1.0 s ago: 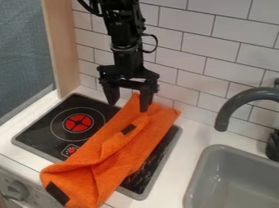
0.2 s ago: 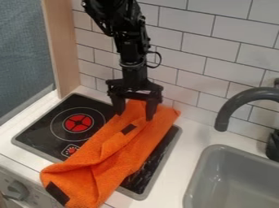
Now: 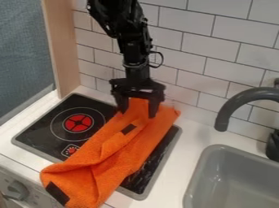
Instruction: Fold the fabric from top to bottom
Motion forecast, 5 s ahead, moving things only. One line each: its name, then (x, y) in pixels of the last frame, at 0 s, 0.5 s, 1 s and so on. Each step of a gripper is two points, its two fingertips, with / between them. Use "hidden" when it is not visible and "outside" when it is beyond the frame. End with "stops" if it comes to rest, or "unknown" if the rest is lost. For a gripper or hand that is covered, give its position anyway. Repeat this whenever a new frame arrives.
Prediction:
orange cloth: (113, 153) (113, 153) (113, 153) (113, 153) (113, 153) (111, 154) (109, 156) (104, 159) (99, 161) (96, 161) (95, 162)
black robot gripper: (123, 113)/(152, 118) (133, 108)/(160, 114) (148, 113)/(173, 120) (153, 115)/(169, 122) (159, 119)/(166, 123) (159, 114)/(166, 119) (147, 107)/(154, 111) (117, 110)/(124, 113) (87, 133)/(95, 136) (73, 158)/(82, 161) (69, 162)/(81, 165)

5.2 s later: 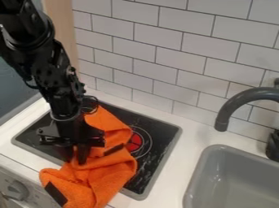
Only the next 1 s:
black robot gripper: (68, 162)/(82, 165) (64, 140)/(95, 141) (65, 107)/(103, 107)

